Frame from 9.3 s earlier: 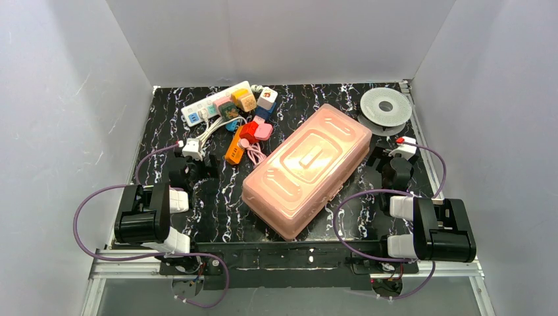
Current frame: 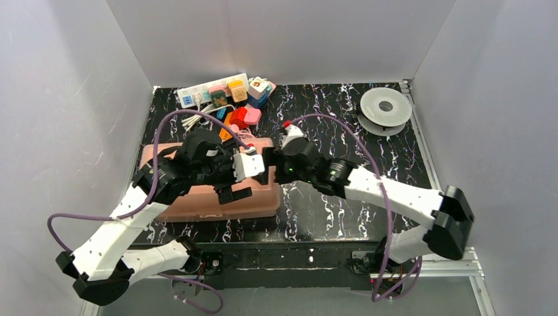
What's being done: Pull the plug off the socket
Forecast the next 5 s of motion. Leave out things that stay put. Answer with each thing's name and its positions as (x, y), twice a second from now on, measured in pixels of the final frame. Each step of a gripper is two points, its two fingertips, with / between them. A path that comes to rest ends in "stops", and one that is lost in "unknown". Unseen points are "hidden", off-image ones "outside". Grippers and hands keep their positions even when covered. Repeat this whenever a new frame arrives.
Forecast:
pink plastic box: (210, 180) (200, 182) (197, 184) (195, 185) (194, 185) (194, 185) (194, 185) (193, 182) (193, 179) (193, 176) (193, 173)
white power strip: (213, 91) (213, 91) (213, 91) (213, 91) (213, 91) (216, 94) (236, 113) (238, 113) (240, 114) (243, 115) (245, 116)
orange power strip: (228, 127) (227, 127) (227, 127) (228, 127) (228, 127) (258, 135) (307, 137) (309, 139) (312, 141) (314, 142) (317, 144)
red cube adapter: (239, 117) (238, 117) (239, 117) (239, 117) (240, 118) (263, 118) (310, 122) (312, 124) (314, 125) (317, 127) (319, 128)
flat pink plug: (252, 115) (252, 115) (252, 115) (252, 115) (254, 116) (277, 113) (322, 115) (324, 117) (327, 119) (329, 121) (332, 123)
coiled pink cable: (245, 136) (245, 137) (247, 138) (249, 139) (249, 139) (281, 146) (325, 153) (327, 155) (330, 158) (332, 160) (335, 162)
coiled white cable: (200, 117) (200, 116) (200, 116) (200, 115) (200, 115) (206, 120) (246, 135) (248, 137) (250, 139) (253, 141) (255, 143)
white cube adapter: (258, 87) (258, 87) (258, 87) (258, 87) (258, 87) (268, 87) (291, 90) (293, 91) (295, 92) (297, 94) (300, 95)
blue cube adapter: (258, 100) (258, 100) (258, 100) (258, 100) (258, 100) (266, 99) (292, 104) (295, 105) (297, 106) (299, 107) (301, 108)
yellow cube adapter: (235, 86) (235, 86) (235, 86) (235, 86) (235, 86) (239, 89) (259, 101) (262, 102) (264, 103) (267, 104) (269, 104)
tan cube adapter: (239, 94) (239, 94) (239, 94) (239, 94) (239, 94) (244, 96) (273, 108) (275, 109) (278, 110) (280, 111) (283, 112)
pink cube adapter: (216, 91) (216, 91) (216, 91) (216, 91) (216, 91) (221, 95) (248, 114) (250, 115) (253, 116) (255, 117) (257, 117)
dark green cube adapter: (219, 99) (219, 99) (219, 99) (219, 99) (219, 99) (226, 103) (263, 121) (265, 122) (267, 123) (270, 124) (272, 125)
small blue plug: (221, 113) (221, 113) (221, 113) (221, 113) (221, 113) (226, 116) (261, 135) (263, 136) (265, 137) (267, 138) (269, 139)
robot's left gripper: (238, 159)/(245, 191) (227, 171)/(236, 202) (224, 169)/(233, 199) (223, 170)/(232, 200) (222, 170)/(232, 200) (219, 171)/(229, 201) (217, 171)/(226, 201) (216, 173)/(225, 203) (208, 169)/(218, 200) (178, 179)/(188, 212) (158, 188)/(165, 218)
robot's right gripper: (253, 176)/(274, 173) (276, 144)/(297, 145) (267, 158)/(283, 159) (255, 152)/(270, 153) (260, 155)/(260, 155) (299, 153)/(299, 153) (341, 165)/(341, 165) (352, 169)/(365, 177) (322, 157)/(340, 162) (283, 146)/(301, 146) (247, 127)/(264, 125)

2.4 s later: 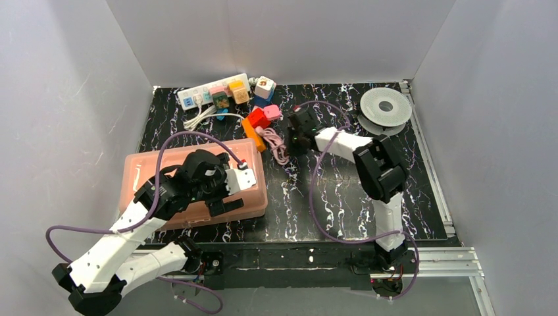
pink plastic box: (194, 185) (194, 185) (193, 182) (193, 179) (193, 177) (193, 174) (193, 171) (192, 168) (192, 165) (192, 162) (192, 159)
white power strip: (214, 92) (235, 112) (238, 113) (240, 114) (243, 115) (245, 116) (247, 116) (250, 117) (252, 118) (255, 119) (257, 119)
orange power strip: (253, 135) (305, 137) (309, 139) (312, 141) (314, 142) (316, 144) (319, 146) (321, 148) (324, 149) (326, 151) (328, 153)
red cube adapter: (257, 118) (308, 122) (312, 124) (314, 125) (317, 127) (319, 128) (321, 130) (324, 131) (326, 133) (329, 134) (331, 135)
flat pink plug: (272, 113) (320, 115) (324, 117) (327, 119) (329, 121) (332, 123) (334, 125) (337, 127) (339, 129) (342, 131) (344, 133)
coiled pink cable: (276, 146) (323, 153) (327, 155) (329, 157) (332, 160) (335, 162) (337, 164) (340, 167) (342, 169) (345, 171) (348, 173)
coiled white cable: (201, 118) (244, 135) (248, 137) (250, 139) (252, 141) (255, 143) (257, 145) (259, 147) (261, 149) (264, 151) (266, 153)
white cube adapter: (265, 86) (290, 90) (293, 91) (295, 92) (297, 93) (299, 95) (302, 96) (304, 97) (306, 98) (309, 99) (311, 101)
blue cube adapter: (263, 99) (291, 104) (294, 105) (297, 106) (299, 107) (301, 108) (304, 109) (306, 110) (308, 112) (310, 113) (313, 114)
yellow cube adapter: (236, 87) (258, 101) (261, 102) (264, 103) (266, 103) (269, 104) (271, 105) (274, 106) (276, 106) (279, 107) (281, 108)
tan cube adapter: (241, 95) (272, 108) (275, 109) (278, 110) (280, 111) (282, 112) (285, 112) (287, 113) (290, 114) (292, 115) (294, 116)
pink cube adapter: (218, 93) (247, 114) (250, 115) (252, 116) (255, 117) (257, 117) (260, 118) (262, 119) (264, 120) (267, 120) (269, 121)
dark green cube adapter: (221, 100) (261, 121) (265, 122) (267, 123) (269, 124) (272, 125) (274, 125) (276, 126) (279, 127) (281, 128) (283, 129)
small blue plug: (222, 114) (260, 134) (263, 135) (265, 136) (267, 137) (269, 138) (271, 139) (273, 140) (275, 142) (278, 143) (280, 144)
robot's left gripper: (220, 171)/(229, 201) (217, 171)/(227, 201) (217, 172)/(226, 202) (213, 174)/(221, 203) (185, 174)/(195, 206) (157, 188)/(166, 218) (163, 177)/(169, 206) (163, 159)/(173, 187) (162, 150)/(175, 177) (145, 161)/(173, 183) (148, 183)/(173, 202)
robot's right gripper: (287, 154)/(287, 154) (333, 162)/(333, 162) (354, 172)/(362, 177) (330, 166)/(348, 172) (293, 146)/(311, 147) (249, 123)/(267, 121) (239, 149)/(255, 144) (243, 146)/(258, 143) (237, 159)/(250, 155) (252, 136)/(267, 133) (243, 128)/(257, 127)

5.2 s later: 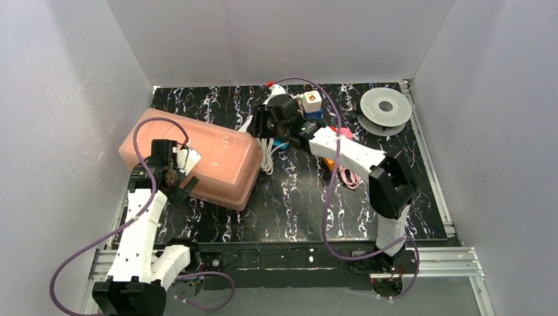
pink plastic box: (192, 158) (188, 151) (184, 144) (181, 137) (177, 130) (173, 123) (170, 117) (166, 116) stops
white power strip: (258, 120) (258, 120) (258, 120) (258, 120) (258, 120) (258, 120) (258, 120) (258, 120) (258, 120) (262, 141) (265, 156)
coiled pink cable: (349, 175) (348, 174) (348, 174) (348, 174) (348, 174) (347, 174) (347, 174) (347, 174) (347, 174) (359, 169) (365, 164)
coiled white cable: (267, 154) (267, 153) (267, 153) (267, 152) (267, 152) (267, 151) (267, 151) (267, 151) (267, 152) (276, 173) (282, 186)
white cube adapter: (312, 101) (312, 101) (313, 101) (313, 100) (313, 100) (314, 100) (314, 100) (314, 100) (314, 100) (309, 107) (305, 114)
blue cube adapter: (314, 114) (314, 114) (314, 114) (314, 114) (314, 114) (315, 114) (315, 113) (315, 113) (315, 114) (310, 120) (307, 126)
yellow cube adapter: (282, 108) (282, 108) (282, 108) (282, 108) (282, 108) (282, 108) (282, 108) (282, 108) (282, 108) (282, 125) (281, 137)
tan cube adapter: (296, 116) (296, 116) (296, 116) (296, 116) (296, 116) (296, 116) (296, 116) (296, 116) (296, 116) (297, 131) (297, 141)
pink cube adapter: (270, 121) (270, 121) (270, 121) (270, 121) (270, 121) (270, 121) (270, 121) (270, 121) (270, 122) (275, 141) (278, 155)
dark green cube adapter: (284, 129) (284, 129) (284, 129) (284, 129) (284, 129) (284, 129) (284, 129) (284, 129) (284, 129) (291, 147) (295, 159)
small blue plug: (281, 144) (281, 144) (281, 143) (281, 143) (281, 143) (281, 143) (282, 142) (282, 142) (282, 142) (289, 161) (293, 173)
robot's left gripper: (149, 180)/(173, 198) (135, 158)/(162, 173) (143, 141)/(171, 159) (183, 177)/(202, 205) (188, 167)/(203, 193) (176, 142)/(196, 162) (151, 132)/(173, 150) (152, 127)/(181, 146) (179, 152)/(204, 170) (183, 156)/(207, 174) (189, 161)/(212, 180)
robot's right gripper: (247, 130)/(257, 130) (243, 138)/(253, 137) (227, 185)/(237, 181) (261, 156)/(276, 153) (275, 159)/(292, 156) (284, 164)/(301, 162) (290, 167)/(306, 165) (272, 165)/(289, 163) (255, 157)/(271, 154) (267, 164)/(273, 163) (284, 184)/(284, 184)

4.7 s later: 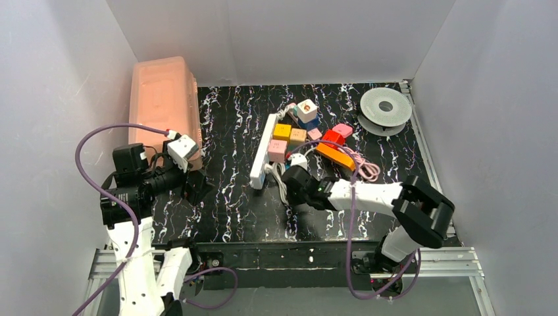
white power strip: (264, 150) (266, 161) (266, 165) (266, 165) (266, 164) (266, 162) (267, 162) (266, 163) (271, 162) (276, 161) (275, 161)
orange power strip: (336, 157) (340, 162) (342, 163) (342, 163) (342, 163) (342, 163) (342, 163) (343, 164) (350, 169) (357, 175) (357, 175)
red cube adapter: (333, 140) (334, 144) (335, 145) (335, 145) (335, 145) (335, 145) (335, 145) (335, 146) (341, 151) (347, 156) (347, 156)
flat pink plug: (343, 130) (341, 133) (341, 134) (341, 134) (341, 134) (341, 134) (342, 134) (340, 134) (346, 138) (351, 141) (351, 141)
coiled pink cable: (364, 167) (365, 161) (365, 160) (365, 160) (365, 160) (365, 160) (365, 159) (365, 158) (371, 158) (377, 158) (377, 158)
coiled white cable: (280, 182) (283, 190) (285, 193) (286, 194) (286, 194) (286, 194) (286, 194) (286, 194) (289, 197) stops
white cube adapter: (307, 110) (304, 117) (303, 119) (303, 119) (303, 119) (304, 118) (305, 118) (303, 120) (314, 121) (325, 122) (325, 122)
blue cube adapter: (309, 122) (306, 128) (305, 130) (305, 130) (305, 130) (306, 130) (307, 129) (305, 131) (314, 133) (323, 134) (323, 134)
yellow cube adapter: (282, 133) (281, 141) (281, 143) (281, 143) (280, 142) (280, 140) (281, 140) (282, 142) (289, 144) (296, 145) (295, 144)
tan cube adapter: (297, 137) (297, 144) (297, 147) (297, 147) (296, 145) (297, 144) (297, 143) (298, 146) (305, 148) (311, 151) (311, 151)
pink cube adapter: (277, 150) (279, 159) (279, 162) (279, 162) (278, 160) (279, 158) (280, 157) (281, 159) (284, 160) stops
dark green cube adapter: (294, 155) (296, 163) (296, 165) (296, 164) (296, 162) (297, 160) (297, 160) (297, 162) (300, 165) stops
small blue plug: (292, 168) (294, 176) (295, 178) (296, 178) (296, 176) (296, 174) (297, 174) (297, 177) (299, 180) stops
robot's left gripper: (194, 165)/(215, 185) (214, 177)/(230, 198) (241, 174)/(259, 189) (246, 187)/(266, 196) (255, 186)/(273, 194) (260, 191)/(268, 195) (254, 188)/(272, 196) (258, 180)/(276, 188) (259, 187)/(266, 190) stops
robot's right gripper: (289, 196)/(289, 196) (292, 211)/(308, 205) (284, 194)/(297, 186) (278, 192)/(288, 185) (281, 186)/(281, 186) (281, 185)/(281, 185) (282, 185)/(282, 185) (282, 187)/(282, 187) (284, 188)/(284, 187) (268, 191)/(283, 182) (272, 187)/(285, 180)

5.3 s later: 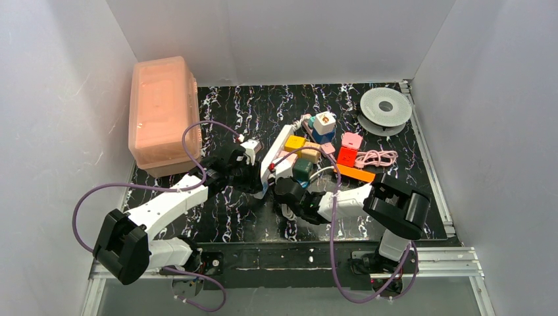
white power strip: (275, 161) (272, 160) (270, 156) (264, 157) stops
flat pink plug: (351, 141) (351, 141) (351, 141) (345, 145) (343, 147) (343, 147) (343, 147) (343, 147) (338, 148) stops
coiled white cable: (289, 199) (291, 200) (304, 210) (309, 217) (310, 220) stops
pink cube adapter: (286, 161) (284, 161) (280, 159) (276, 159) stops
dark green cube adapter: (303, 168) (300, 169) (296, 168) (291, 167) stops
small blue plug: (300, 182) (295, 182) (290, 180) stops
robot's left gripper: (255, 186)/(262, 188) (252, 183)/(258, 185) (246, 178)/(253, 180) (238, 166)/(262, 172) (252, 150)/(273, 162) (259, 152)/(277, 170) (259, 154)/(276, 173) (258, 154)/(275, 173) (257, 155)/(274, 175) stops
robot's right gripper: (274, 186)/(281, 182) (283, 185)/(285, 184) (299, 197)/(301, 196) (293, 215)/(308, 209) (334, 158)/(354, 166) (348, 170)/(362, 186) (354, 167)/(365, 185) (355, 169)/(362, 182) (356, 169)/(360, 175) (356, 167)/(363, 179) (366, 166)/(374, 179)

